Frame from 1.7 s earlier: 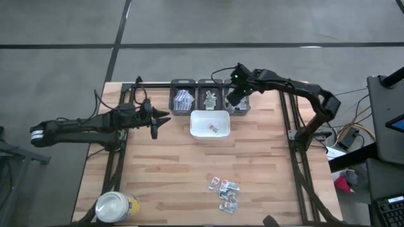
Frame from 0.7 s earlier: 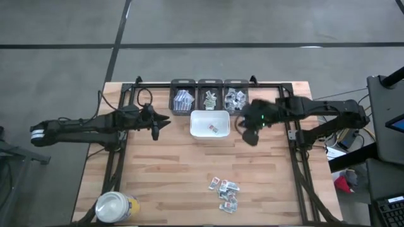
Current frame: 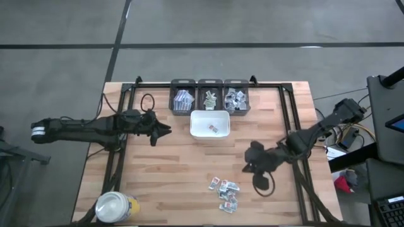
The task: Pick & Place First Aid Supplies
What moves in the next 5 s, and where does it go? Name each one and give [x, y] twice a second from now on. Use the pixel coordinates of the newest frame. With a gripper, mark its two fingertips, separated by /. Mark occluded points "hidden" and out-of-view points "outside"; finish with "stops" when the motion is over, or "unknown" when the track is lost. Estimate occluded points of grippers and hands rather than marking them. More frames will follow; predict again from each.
small white packet: [233, 186] [233, 186] [233, 186] hidden hidden hidden hidden hidden hidden hidden [211, 146]
robot's right gripper: [243, 171]/[243, 171] [240, 187]/[240, 186] [237, 192]/[236, 187] [237, 193]/[237, 186] [239, 192]/[239, 184] [236, 193]/[236, 186] [235, 190]/[236, 183] [236, 188]/[236, 185] [236, 188]/[236, 187] [235, 188]/[235, 188] [219, 158]/[219, 158]

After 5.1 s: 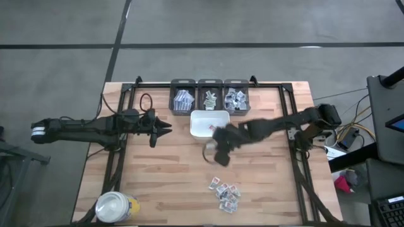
small white packet: [211, 146] hidden hidden hidden hidden hidden [212, 126] stops
robot's right gripper: [216, 149]/[216, 149] [210, 121]/[210, 121] [212, 118]/[212, 118] [211, 123]/[211, 122] [210, 128]/[211, 124] [214, 148]/[213, 144] [217, 174]/[216, 171] [215, 180]/[213, 175] [215, 181]/[213, 175] [214, 177]/[213, 173] [218, 175]/[218, 175]

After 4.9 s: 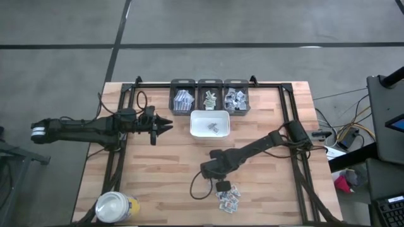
small white packet: [213, 181] [214, 181] [215, 180] [213, 169] [208, 141] hidden hidden [208, 127] stops
robot's left gripper: [172, 122]/[173, 126] [172, 122]/[173, 126] [172, 122]/[173, 126] [172, 124]/[173, 129] [173, 126]/[173, 131] [173, 126]/[173, 130] [173, 126]/[173, 130] [170, 127]/[170, 132] [162, 127]/[162, 132] [163, 132]/[162, 136] [163, 136]/[161, 141]
robot's right gripper: [217, 175]/[217, 175] [219, 174]/[219, 174] [218, 173]/[218, 173] [216, 168]/[216, 168] [209, 128]/[209, 128] [209, 117]/[209, 117] [210, 123]/[210, 123] [210, 123]/[210, 123] [210, 125]/[210, 125] [210, 125]/[210, 124] [209, 128]/[210, 124]

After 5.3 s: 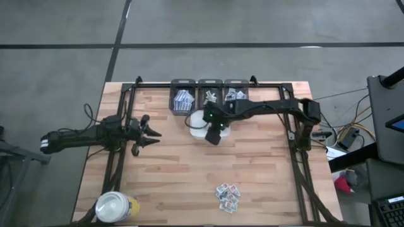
small white packet: [222, 188] [222, 188] [222, 188] [222, 188] [222, 187] [222, 187] [223, 187] [211, 165] [202, 128] hidden hidden
robot's right gripper: [208, 134]/[210, 130] [216, 169]/[216, 165] [220, 185]/[220, 181] [224, 186]/[223, 182] [226, 186]/[225, 183] [227, 184]/[227, 184] [226, 182]/[226, 182] [214, 161]/[214, 161] [209, 124]/[209, 124] [211, 118]/[211, 118] [212, 123]/[212, 123]

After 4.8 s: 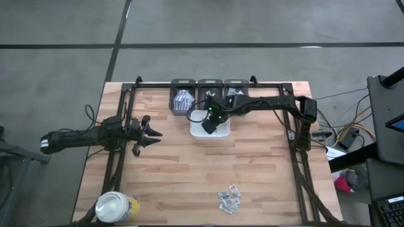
robot's right gripper: [211, 121]/[211, 121] [212, 125]/[213, 125] [212, 128]/[212, 127] [210, 130]/[212, 127] [220, 154]/[221, 151] [237, 185]/[237, 181] [238, 191]/[238, 185] [237, 199]/[236, 193] [236, 198]/[236, 193] [236, 196]/[236, 194] [244, 200]/[244, 200]

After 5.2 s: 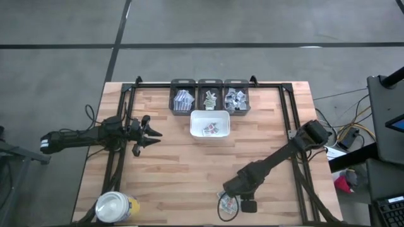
robot's right gripper: [245, 199]/[245, 199] [226, 174]/[226, 174] [216, 137]/[216, 137] [215, 121]/[215, 121] [212, 124]/[212, 124] [208, 125]/[208, 125] [209, 128]/[209, 128] [210, 126]/[208, 123] [212, 132]/[210, 128] [220, 165]/[220, 161] [235, 191]/[235, 186]

